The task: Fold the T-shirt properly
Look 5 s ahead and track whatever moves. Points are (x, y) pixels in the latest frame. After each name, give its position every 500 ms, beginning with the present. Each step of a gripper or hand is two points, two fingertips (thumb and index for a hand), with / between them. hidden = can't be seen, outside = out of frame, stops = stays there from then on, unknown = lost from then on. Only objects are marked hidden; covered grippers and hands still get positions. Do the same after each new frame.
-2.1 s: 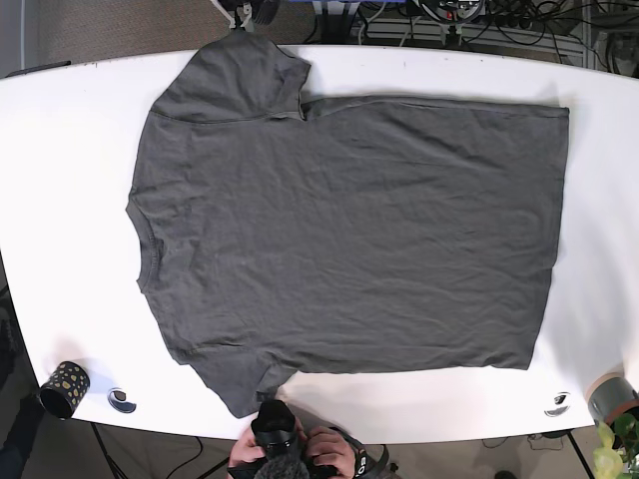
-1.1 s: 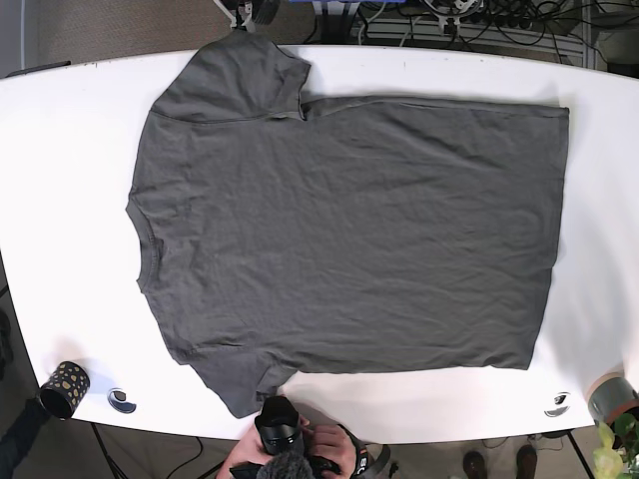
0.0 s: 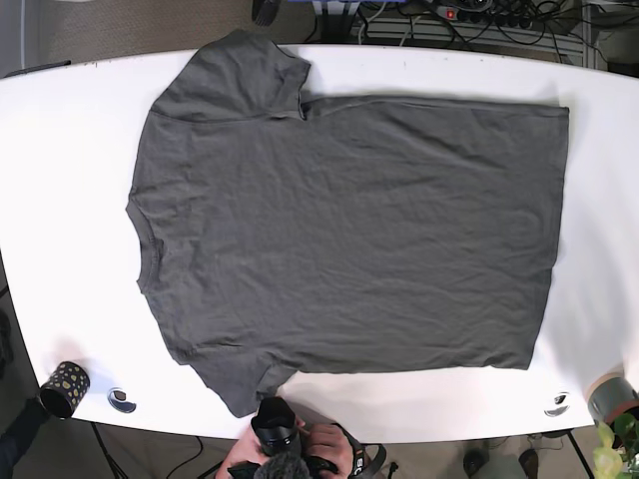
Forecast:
hand on the right: (321, 474)/(307, 450) (323, 474)/(308, 451) (324, 475)/(309, 452) (326, 477)/(313, 464) (326, 477)/(320, 470) (326, 477)/(319, 469) (326, 477)/(319, 469) (326, 477)/(316, 464) (326, 477)/(308, 452) stops
robot's left gripper: outside outside (513, 10)/(462, 1) (519, 51)/(467, 43) (531, 105)/(466, 98) (549, 122)/(490, 123) (572, 122)/(520, 131) (574, 120)/(522, 129) (585, 118)/(534, 129) (570, 119)/(520, 128) (586, 104)/(539, 115)
robot's right gripper: outside outside outside/(205, 3) (224, 54)/(198, 58) (212, 98)/(187, 97) (203, 118)/(178, 111) (182, 100)/(165, 87) (188, 85)/(173, 72) (204, 83)/(198, 78) (202, 82)/(202, 82) (201, 83)/(201, 82)

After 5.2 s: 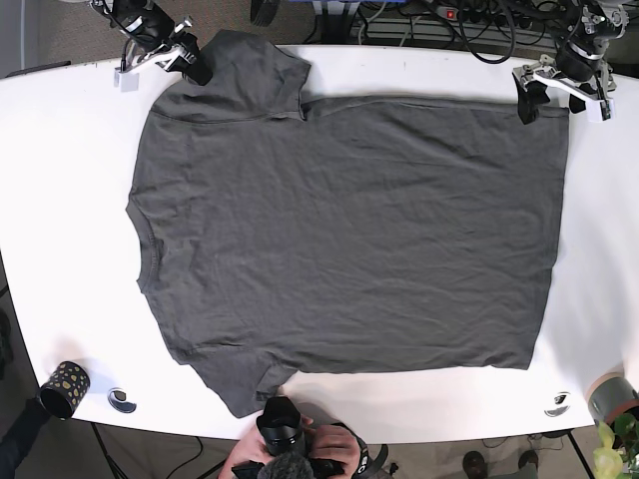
dark grey T-shirt: (337, 228) (337, 228) (337, 228) (338, 223) (347, 199) (344, 205) (340, 231) (337, 248) stops
robot's left gripper: (576, 105)/(530, 113) (575, 112)/(532, 121) (552, 114)/(546, 116) (536, 112)/(535, 112) (572, 95)/(571, 95) (560, 148)/(558, 148) (554, 191)/(553, 191) (567, 231)/(565, 231) (556, 257)/(555, 256) (574, 260)/(528, 251) (579, 234)/(532, 219)
robot's right gripper: (201, 83)/(201, 83) (201, 84)/(201, 84) (201, 86)/(201, 86) (198, 86)/(198, 85) (193, 55)/(193, 55) (186, 103)/(186, 103) (174, 161)/(174, 160) (173, 205)/(172, 205) (173, 219)/(173, 219) (175, 217)/(152, 212) (163, 178)/(125, 174)

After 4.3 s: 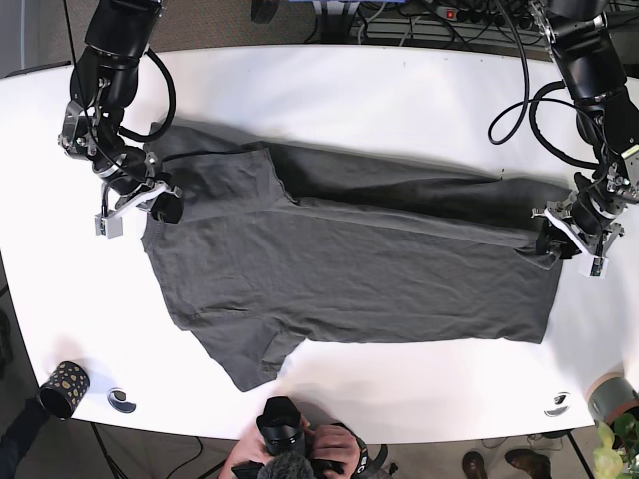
dark grey T-shirt: (337, 250) (337, 250) (337, 250) (337, 250) (339, 249) (353, 212) (351, 176) (345, 168) stops
robot's left gripper: (559, 258)/(545, 255) (580, 249)/(532, 236) (581, 231)/(539, 218) (578, 219)/(538, 210) (559, 211)/(557, 211) (589, 176)/(587, 176) (598, 134)/(593, 133) (612, 130)/(569, 117) (609, 191)/(564, 180) (606, 235)/(563, 228) (596, 257)/(555, 253)
robot's right gripper: (172, 219)/(169, 218) (176, 204)/(138, 202) (167, 157)/(129, 153) (165, 151)/(140, 148) (164, 152)/(162, 151) (160, 123)/(157, 123) (152, 91)/(149, 91) (160, 97)/(126, 98) (156, 155)/(122, 155) (169, 213)/(138, 212) (178, 268)/(149, 266)

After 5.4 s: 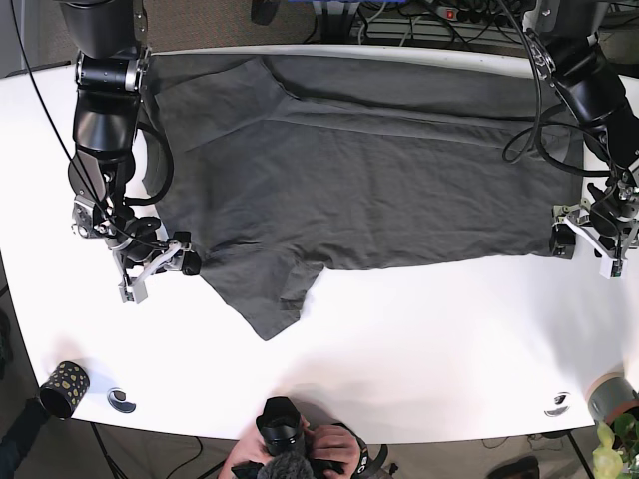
dark grey T-shirt: (345, 168) (345, 168) (345, 168) (345, 168) (345, 168) (345, 168) (346, 167) (349, 165) (351, 154) (349, 135) (349, 129)
robot's left gripper: (597, 259)/(557, 256) (606, 262)/(565, 258) (597, 241)/(554, 241) (596, 240)/(554, 241) (580, 252)/(539, 253) (547, 251)/(545, 251) (549, 252)/(547, 252) (564, 258)/(563, 258) (573, 220)/(572, 220) (567, 169)/(565, 169) (577, 160)/(571, 158)
robot's right gripper: (192, 273)/(164, 271) (227, 273)/(199, 272) (213, 267)/(211, 267) (213, 266)/(212, 265) (213, 266)/(212, 266) (212, 266)/(211, 266) (201, 280)/(200, 280) (185, 268)/(184, 268) (173, 223)/(172, 223) (173, 171)/(171, 172) (192, 139)/(151, 147)

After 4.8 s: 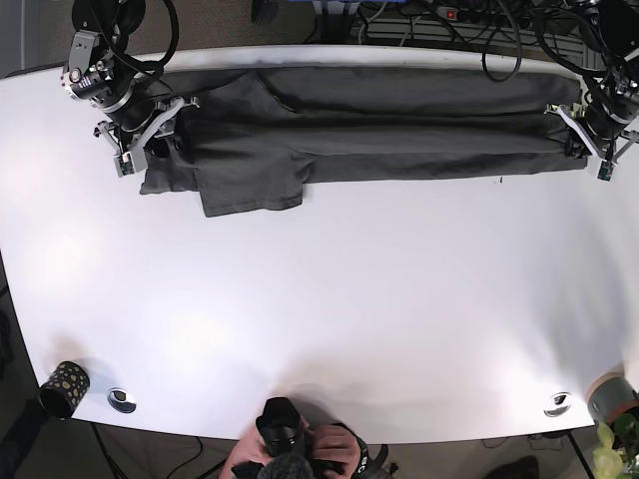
robot's left gripper: (574, 160)/(573, 159) (592, 166)/(555, 154) (570, 176)/(533, 162) (562, 154)/(527, 142) (562, 153)/(527, 142) (561, 155)/(526, 144) (551, 166)/(516, 153) (551, 182)/(519, 163) (559, 193)/(527, 172) (564, 216)/(530, 201) (599, 207)/(566, 201)
robot's right gripper: (180, 151)/(164, 154) (205, 158)/(163, 167) (199, 214)/(163, 213) (225, 214)/(187, 214) (231, 213)/(203, 215) (226, 209)/(214, 210) (214, 211)/(213, 211) (190, 170)/(188, 170) (175, 148)/(174, 148) (197, 161)/(157, 162) (257, 132)/(221, 135)

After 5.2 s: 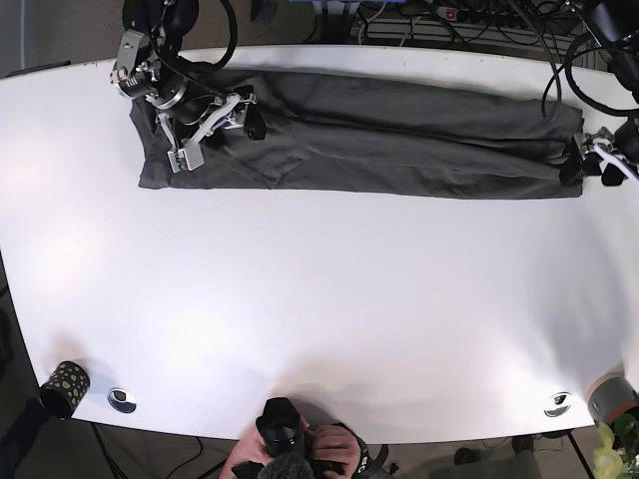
dark grey T-shirt: (351, 136) (351, 137) (351, 137) (351, 139) (351, 136) (335, 135) (312, 135) (299, 136) (296, 140) stops
robot's left gripper: (607, 185)/(567, 183) (598, 146)/(561, 147) (584, 147)/(547, 147) (563, 164)/(540, 166) (555, 156)/(552, 156) (517, 169)/(513, 167) (430, 174)/(426, 171) (373, 177)/(370, 174) (350, 178)/(328, 138) (337, 176)/(320, 138) (419, 205)/(392, 174)
robot's right gripper: (254, 136)/(217, 139) (249, 137)/(211, 142) (247, 137)/(210, 143) (247, 137)/(210, 143) (247, 137)/(210, 142) (246, 137)/(209, 142) (246, 140)/(209, 145) (247, 148)/(210, 153) (248, 156)/(212, 160) (248, 158)/(212, 162) (253, 165)/(216, 170)

